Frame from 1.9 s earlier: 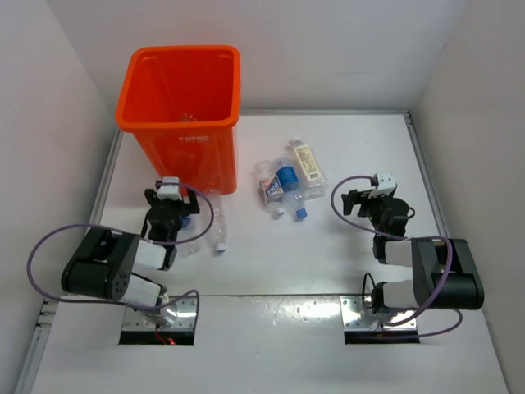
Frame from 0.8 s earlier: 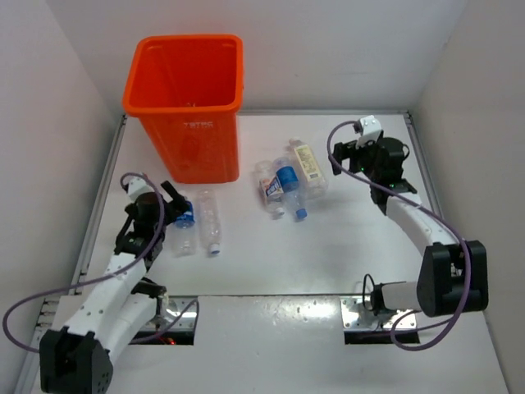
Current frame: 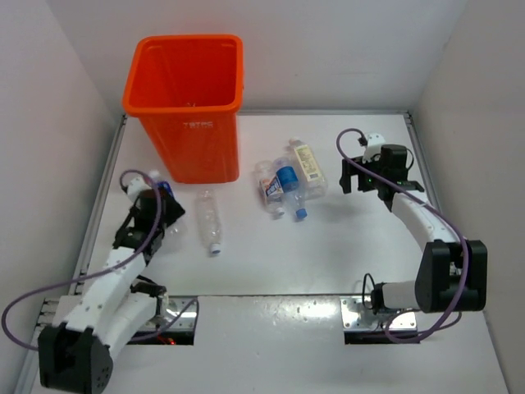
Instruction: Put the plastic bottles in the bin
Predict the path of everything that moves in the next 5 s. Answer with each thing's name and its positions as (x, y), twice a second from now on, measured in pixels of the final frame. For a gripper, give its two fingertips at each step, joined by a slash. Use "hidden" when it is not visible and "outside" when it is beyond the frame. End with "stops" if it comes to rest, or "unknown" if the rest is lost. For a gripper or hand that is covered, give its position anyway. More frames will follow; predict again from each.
blue-label bottle with white cap: (167, 204) (106, 32) (213, 69) hidden hidden hidden hidden hidden hidden hidden hidden
clear unlabelled bottle: (209, 221) (209, 221) (209, 221) (209, 221) (209, 221) (209, 221) (209, 221) (209, 221) (212, 221) (210, 178) (148, 70)
yellow-label bottle: (308, 168) (308, 168) (307, 169) (304, 170) (306, 168) (316, 69) (225, 36) (175, 89) hidden hidden hidden
robot's left gripper: (161, 214)/(177, 203) (98, 43)/(119, 29) (171, 95)/(199, 84) (95, 115)/(127, 95) (87, 132)/(120, 110) (118, 163)/(145, 143) (138, 182)/(162, 166) (179, 201)/(202, 192) (203, 225)/(226, 218) (209, 200)/(225, 195) (151, 80)/(175, 76)
robot's right gripper: (341, 182)/(366, 176) (332, 191)/(357, 183) (328, 163)/(352, 154) (295, 174)/(315, 165) (299, 174)/(315, 167) (315, 90)/(336, 85) (209, 37)/(233, 19) (225, 44)/(254, 26) (324, 66)/(356, 58) (318, 126)/(343, 123) (304, 154)/(327, 151)

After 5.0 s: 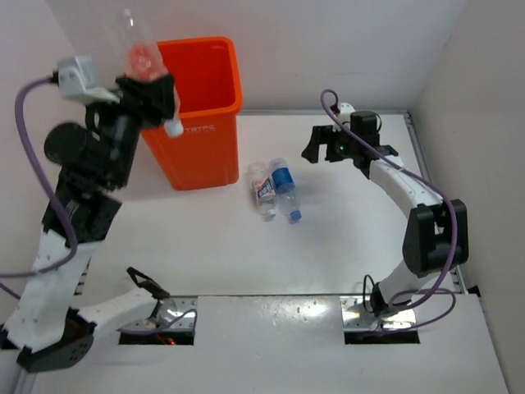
clear unlabelled bottle: (148, 70) (198, 86) (186, 111) stops
blue-label bottle with blue cap: (285, 189) (284, 189) (283, 189) (286, 181) (313, 97) (241, 35) hidden hidden hidden hidden hidden
bottle with orange and blue label: (263, 190) (263, 190) (263, 190) (253, 193) (253, 193) (253, 193) (253, 193) (253, 193) (253, 193) (252, 194) (266, 160)
robot's left gripper: (151, 80)/(175, 75) (165, 93)/(196, 83) (74, 126)/(108, 103) (81, 146)/(116, 124) (111, 168)/(141, 148) (135, 177)/(162, 160) (134, 177)/(160, 160) (136, 179)/(163, 164) (136, 187)/(164, 172) (137, 190)/(165, 175) (139, 185)/(167, 171)
robot's right gripper: (304, 154)/(327, 151) (306, 154)/(329, 151) (291, 177)/(311, 174) (274, 195)/(291, 192) (309, 130)/(318, 132) (218, 28)/(231, 19) (214, 53)/(244, 39) (267, 146)/(290, 147) (258, 188)/(279, 190) (239, 189)/(261, 191) (268, 178)/(284, 180)

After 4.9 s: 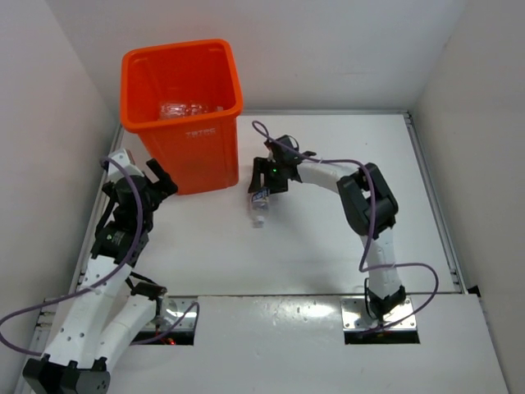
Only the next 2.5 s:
bottle with orange and blue label: (260, 196) (279, 67) hidden hidden hidden hidden
robot's left gripper: (137, 188)/(166, 174) (140, 182)/(167, 167) (139, 181)/(166, 165) (140, 183)/(166, 167) (141, 194)/(167, 177) (145, 210)/(170, 193)
robot's right gripper: (253, 191)/(269, 192) (272, 71)/(294, 69) (190, 49)/(218, 33) (275, 40)/(309, 29) (319, 187)/(345, 173) (336, 196)/(365, 186)

